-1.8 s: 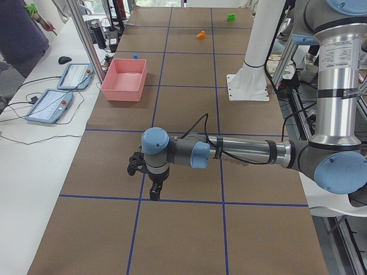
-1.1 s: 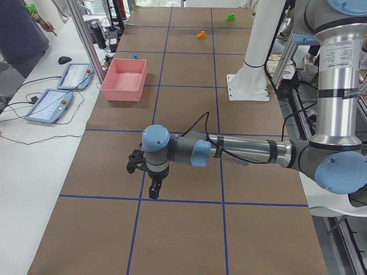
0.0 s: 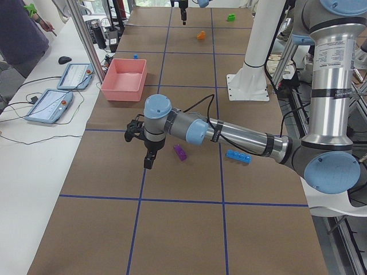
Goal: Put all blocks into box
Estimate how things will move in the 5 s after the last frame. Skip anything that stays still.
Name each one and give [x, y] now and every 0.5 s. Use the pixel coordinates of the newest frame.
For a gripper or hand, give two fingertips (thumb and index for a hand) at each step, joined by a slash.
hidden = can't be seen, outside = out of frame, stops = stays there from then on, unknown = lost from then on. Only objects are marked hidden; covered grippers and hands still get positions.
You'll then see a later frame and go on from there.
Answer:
orange block: [201, 36] [201, 36] [201, 34] [200, 32] [200, 30] [184, 22] [172, 18] [162, 23] [153, 29] [144, 34] [134, 40]
hand on the left: outside outside outside outside [29, 30]/[34, 34] [28, 42]/[32, 46] [29, 46]/[33, 50] [31, 50]/[35, 54] [32, 54]/[36, 58] [32, 58]/[35, 63] [32, 62]/[34, 67]
robot's left gripper: [149, 167]/[156, 150] [151, 163]/[157, 145] [152, 160]/[158, 143] [153, 158]/[159, 140] [159, 148]/[165, 132] [168, 142]/[177, 129] [170, 145]/[181, 135] [173, 151]/[184, 142] [174, 156]/[186, 148] [176, 156]/[185, 150] [179, 154]/[183, 150]
robot's right gripper: [185, 26]/[184, 21] [196, 35]/[193, 30] [201, 38]/[198, 32] [202, 37]/[201, 35] [200, 33]/[199, 31] [185, 25]/[185, 23] [171, 20]/[172, 19] [159, 27]/[161, 25] [149, 34]/[152, 33] [140, 38]/[143, 36] [130, 45]/[132, 43]

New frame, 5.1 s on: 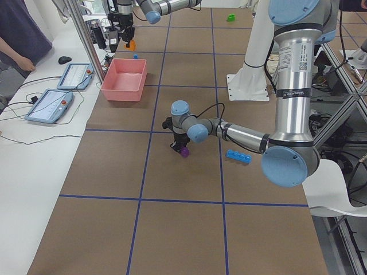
orange block: [131, 45] [130, 59] [132, 73] [134, 81] [134, 81] [134, 81] [134, 81] [134, 80] stops
purple block: [182, 150] [181, 147] [176, 132] [163, 108] [144, 83] [135, 74] [128, 70] [126, 71] [128, 77] [130, 83] [131, 87]
robot's left gripper: [179, 153]/[183, 149] [180, 149]/[184, 146] [174, 136]/[178, 132] [162, 115]/[166, 111] [144, 87]/[146, 82] [126, 74]/[127, 69] [124, 69]/[125, 65] [127, 73]/[127, 69] [128, 74]/[128, 68] [126, 72]/[127, 62] [125, 64]/[126, 53]
robot's right gripper: [129, 47]/[131, 46] [127, 62]/[129, 60] [128, 70]/[130, 68] [125, 67]/[129, 61] [125, 49]/[128, 42] [131, 39]/[129, 30] [135, 48]/[133, 40] [134, 55]/[134, 47] [134, 61]/[134, 53] [135, 62]/[135, 55] [135, 59]/[135, 56]

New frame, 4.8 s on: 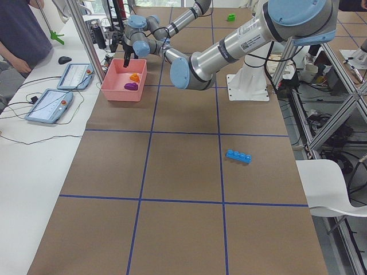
robot's left gripper: [125, 67]/[126, 57] [125, 65]/[128, 54] [135, 94]/[141, 83] [154, 119]/[160, 107] [170, 139]/[176, 127] [193, 153]/[196, 140] [213, 161]/[216, 147] [221, 159]/[223, 145] [228, 157]/[230, 143] [232, 158]/[235, 144] [235, 159]/[238, 146]
robot's right gripper: [135, 60]/[135, 57] [134, 54]/[134, 51] [130, 46]/[130, 44] [125, 55]/[125, 52] [126, 65]/[127, 60] [125, 62]/[128, 55] [134, 48]/[136, 41] [157, 36]/[156, 29] [170, 31]/[169, 25] [177, 29]/[175, 23] [180, 28]/[179, 22]

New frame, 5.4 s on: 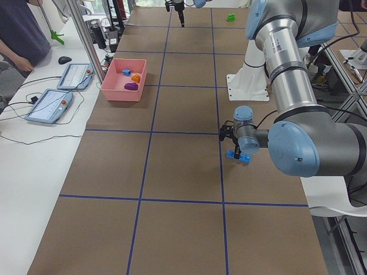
long blue block: [239, 156] [239, 151] [239, 145] [233, 136] [224, 126] [213, 114] [195, 93] [166, 74] [147, 71] [128, 70] [120, 70]
robot's left gripper: [237, 159]/[239, 149] [238, 158]/[239, 152] [238, 146]/[239, 142] [234, 138]/[234, 134] [225, 129]/[225, 126] [212, 113]/[212, 109] [194, 94]/[194, 91] [169, 77]/[169, 74] [142, 64]/[142, 61] [125, 69]/[125, 66] [119, 72]/[119, 69]
robot's right gripper: [185, 27]/[183, 20] [190, 24]/[188, 18] [193, 18]/[189, 13] [198, 11]/[194, 6] [205, 11]/[201, 6] [214, 12]/[211, 7] [219, 12]/[216, 8] [224, 12]/[220, 8] [227, 13]/[224, 8] [230, 13]/[226, 9] [231, 14]/[227, 10]

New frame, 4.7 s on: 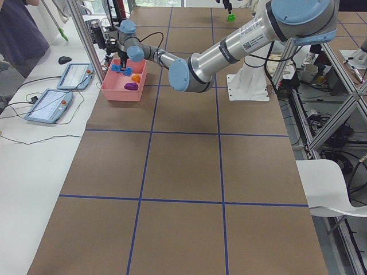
long blue block: [121, 69] [119, 70] [117, 70] [116, 71] [117, 75] [119, 79] [120, 82] stops
green block: [231, 17] [231, 17] [231, 17] [231, 17] [231, 17] [231, 17] [232, 17] [233, 17] [231, 16] [226, 13] [209, 4]
hand on the left: outside outside outside [28, 42]/[32, 46] [29, 52]/[32, 56] [29, 61]/[32, 66] [29, 67]/[33, 72] stops
robot's left gripper: [122, 71]/[122, 68] [118, 73]/[118, 70] [117, 73]/[117, 70] [117, 72]/[117, 69] [118, 72]/[118, 69] [119, 73]/[120, 64] [119, 71]/[120, 60] [122, 71]/[122, 60] [125, 71]/[125, 60] stops
robot's right gripper: [230, 13]/[226, 9] [231, 14]/[227, 10] [229, 16]/[225, 12] [230, 16]/[226, 13] [231, 17]/[228, 14] [230, 17]/[229, 16] [230, 17]/[229, 16] [233, 16]/[231, 15] [232, 15]/[231, 14] [226, 13]/[224, 12] [210, 6]/[208, 4]

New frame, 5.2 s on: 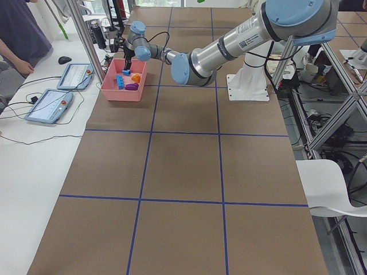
green block: [201, 0] [184, 10] [166, 19] [149, 29] [140, 42] [132, 56] [127, 68] [129, 80] [130, 84] stops
hand on the left: [30, 66]/[34, 71] outside outside outside outside outside [5, 53]/[7, 57] [10, 59]/[13, 65] [11, 62]/[15, 68] stops
robot's left gripper: [125, 70]/[125, 59] [122, 70]/[121, 59] [112, 84]/[112, 71] [116, 121]/[118, 108] [129, 168]/[135, 153] [139, 191]/[145, 175] [137, 195]/[143, 179] [137, 199]/[142, 182] [141, 194]/[147, 176] [146, 196]/[151, 176] [149, 197]/[154, 177]
robot's right gripper: outside outside [158, 2]/[157, 0] [147, 25]/[146, 23] [128, 41]/[128, 39] [123, 57]/[123, 54] [123, 63]/[124, 59] [125, 50]/[125, 42] [140, 29]/[139, 21] [152, 24]/[151, 17] [159, 12]/[160, 6]

